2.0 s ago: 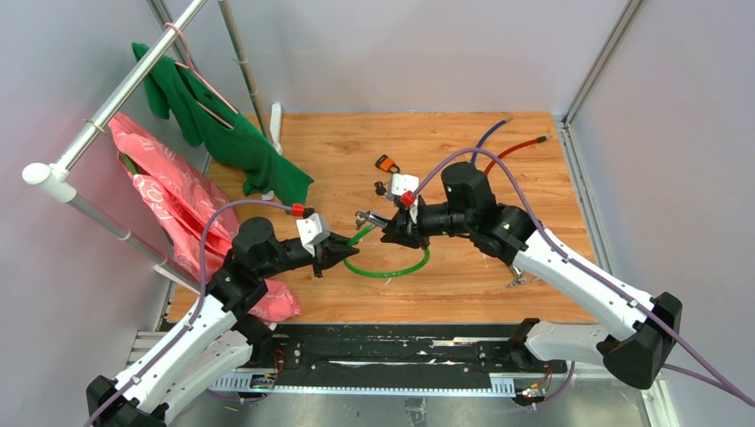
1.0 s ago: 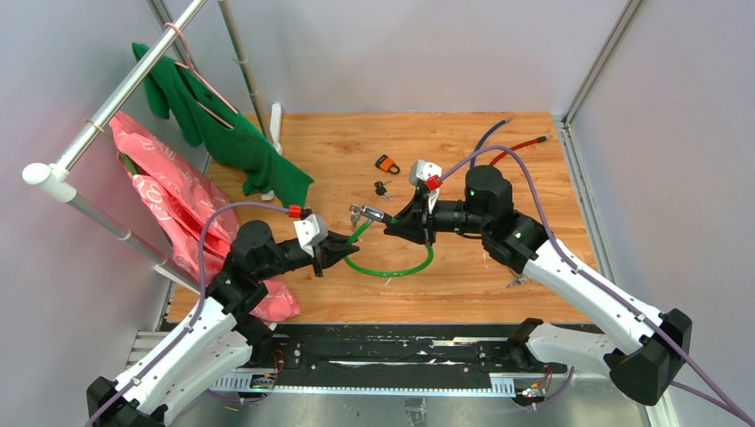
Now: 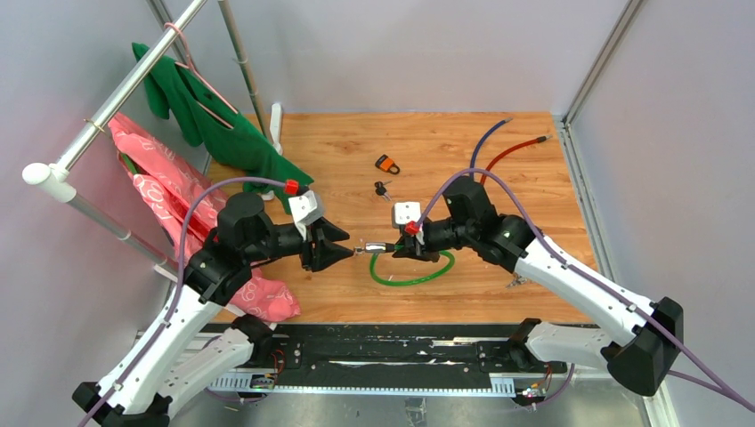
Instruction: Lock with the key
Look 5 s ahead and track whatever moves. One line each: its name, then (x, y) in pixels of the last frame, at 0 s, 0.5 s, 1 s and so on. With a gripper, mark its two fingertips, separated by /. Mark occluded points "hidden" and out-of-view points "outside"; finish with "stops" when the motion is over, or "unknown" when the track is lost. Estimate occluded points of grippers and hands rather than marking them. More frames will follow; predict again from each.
green cable lock: (410, 262) (410, 262) (409, 264) (410, 264) (410, 261) (427, 249) (439, 233) (449, 222) (448, 223) (435, 229) (385, 245)
small silver keys: (359, 249) (357, 251) (355, 255) (356, 255) (354, 252) (333, 248) hidden hidden hidden hidden (349, 278)
robot's left gripper: (348, 235)/(354, 251) (353, 241)/(359, 257) (355, 246)/(359, 257) (359, 257)/(359, 257) (354, 253)/(354, 253) (331, 249)/(331, 249) (348, 251)/(348, 251) (365, 263)/(365, 263) (358, 274)/(358, 274) (361, 268)/(351, 296) (316, 219)/(339, 242)
robot's right gripper: (392, 254)/(392, 250) (391, 256)/(391, 252) (389, 258)/(389, 254) (389, 258)/(388, 254) (389, 253)/(388, 249) (406, 242)/(406, 238) (414, 224)/(416, 220) (432, 201)/(434, 198) (426, 206)/(428, 203) (421, 210)/(423, 207) (374, 220)/(376, 219)

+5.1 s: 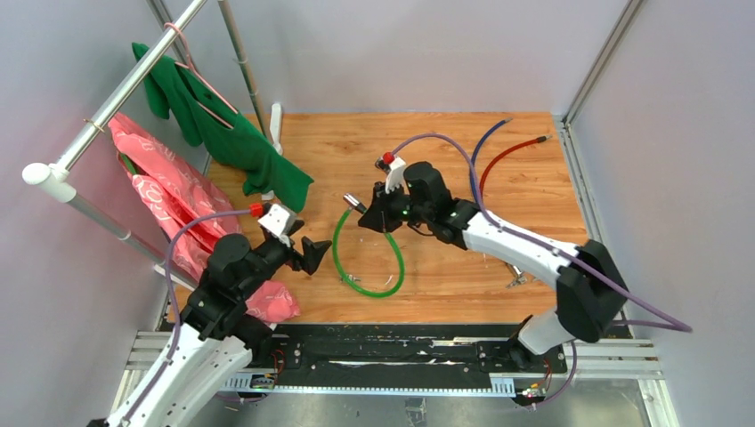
green cable lock: (368, 250) (352, 269) stops
blue cable lock: (491, 192) (491, 192) (491, 192) (491, 192) (491, 192) (491, 192) (490, 192) (488, 192) (468, 191) (425, 192) (417, 202)
robot's left gripper: (305, 221)/(331, 239) (293, 225)/(320, 234) (289, 222)/(316, 230) (288, 221)/(315, 228) (287, 221)/(314, 227) (287, 221)/(314, 227) (287, 221)/(314, 227) (288, 221)/(315, 228) (301, 218)/(320, 223) (317, 221)/(335, 221) (327, 237)/(347, 228)
robot's right gripper: (360, 222)/(362, 221) (350, 237)/(352, 236) (371, 228)/(387, 220) (457, 178)/(473, 173) (468, 177)/(478, 174) (468, 185)/(474, 183) (463, 190)/(470, 189) (470, 195)/(470, 195) (449, 179)/(449, 179) (392, 213)/(392, 213) (368, 249)/(368, 249)

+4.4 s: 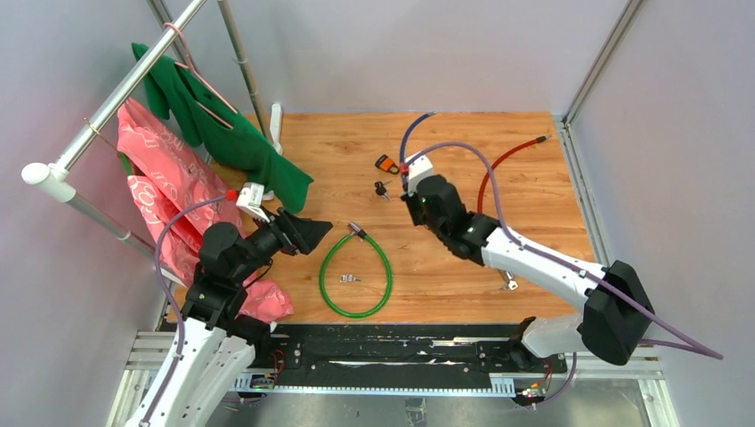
blue cable lock: (427, 189) (419, 199) (412, 209) (404, 220) (397, 230) (389, 240) (381, 251) (374, 261) (369, 268) (375, 266) (380, 265)
robot's left gripper: (313, 220)/(331, 222) (327, 232)/(347, 225) (327, 236)/(345, 227) (335, 236)/(335, 236) (333, 238)/(333, 237) (333, 238)/(333, 238) (334, 239)/(334, 239) (342, 237)/(342, 237) (349, 259)/(349, 259) (348, 265)/(348, 266) (350, 253)/(350, 253)
robot's right gripper: (411, 198)/(411, 197) (370, 238)/(370, 237) (367, 270)/(367, 270) (365, 288)/(365, 288) (395, 261)/(408, 248) (434, 271)/(454, 274) (432, 268)/(442, 271) (414, 253)/(418, 252) (404, 249)/(407, 246) (422, 235)/(427, 233) (425, 241)/(431, 240)

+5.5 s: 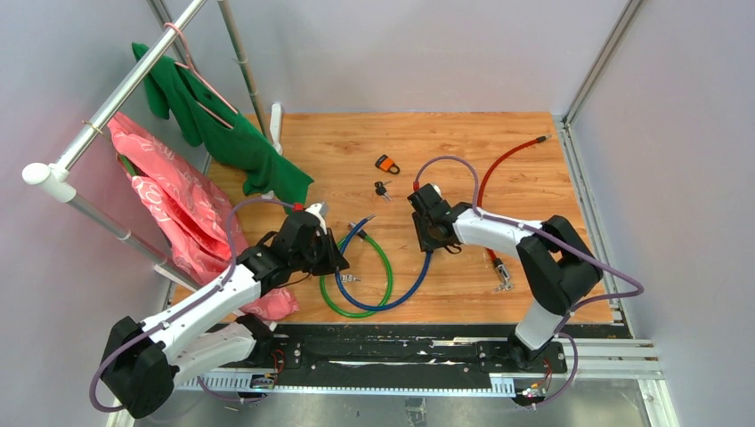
blue cable lock: (383, 269) (387, 280) (387, 284) (386, 285) (387, 279) (388, 270) (389, 266) stops
robot's left gripper: (347, 263)/(347, 263) (346, 263)/(346, 263) (346, 263)/(346, 263) (346, 263)/(346, 263) (351, 261)/(351, 261) (363, 273)/(363, 273) (366, 272)/(366, 272) stops
robot's right gripper: (426, 245)/(436, 243) (430, 254)/(448, 250) (439, 282)/(464, 282) (429, 304)/(451, 309) (432, 295)/(432, 295) (427, 257)/(427, 257) (422, 246)/(422, 246) (422, 245)/(422, 245) (426, 242)/(426, 242) (421, 242)/(421, 242) (420, 240)/(420, 240)

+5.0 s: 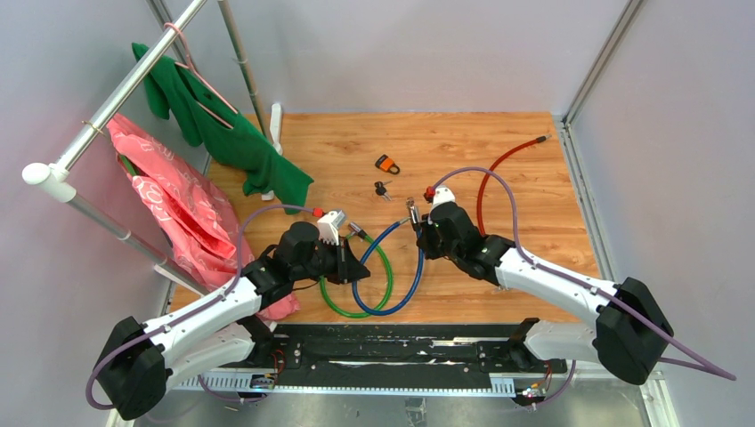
robot's left gripper: (369, 272)/(369, 272) (370, 272)/(370, 272) (367, 277)/(367, 277) (361, 271)/(361, 271) (367, 274)/(367, 274) (359, 289)/(359, 290) (362, 285)/(363, 286) (361, 283)/(362, 283) stops
robot's right gripper: (420, 240)/(420, 240) (414, 239)/(414, 239) (418, 243)/(418, 243) (421, 245)/(421, 245) (416, 247)/(416, 247) (410, 253)/(411, 253) (405, 268)/(414, 254) (409, 264)/(425, 246) (429, 238)/(447, 237) (417, 259)/(435, 259) (427, 250)/(427, 250)

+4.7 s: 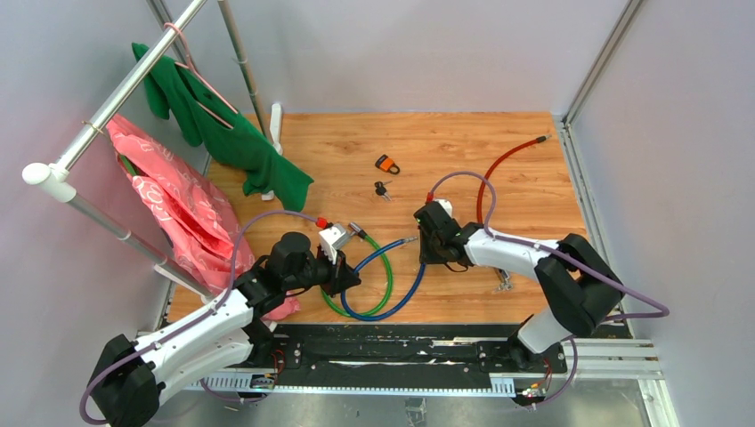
blue cable lock: (386, 274) (386, 268) (386, 264) (386, 264) (384, 265) (383, 269) (381, 271) (374, 263) (364, 237) stops
robot's left gripper: (360, 279)/(361, 279) (361, 278)/(362, 278) (360, 271)/(360, 271) (362, 274)/(362, 274) (362, 274)/(363, 275) (364, 278)/(364, 278) (362, 282)/(362, 282) (358, 270)/(358, 270) (353, 247)/(353, 247) (345, 249)/(345, 249) (345, 247)/(346, 247)
robot's right gripper: (422, 258)/(427, 258) (425, 239)/(425, 239) (424, 235)/(424, 235) (420, 238)/(421, 238) (417, 238)/(417, 238) (410, 241)/(410, 241) (400, 245)/(400, 245) (402, 238)/(402, 238) (389, 216)/(389, 216) (379, 217)/(379, 217) (377, 229)/(388, 218)

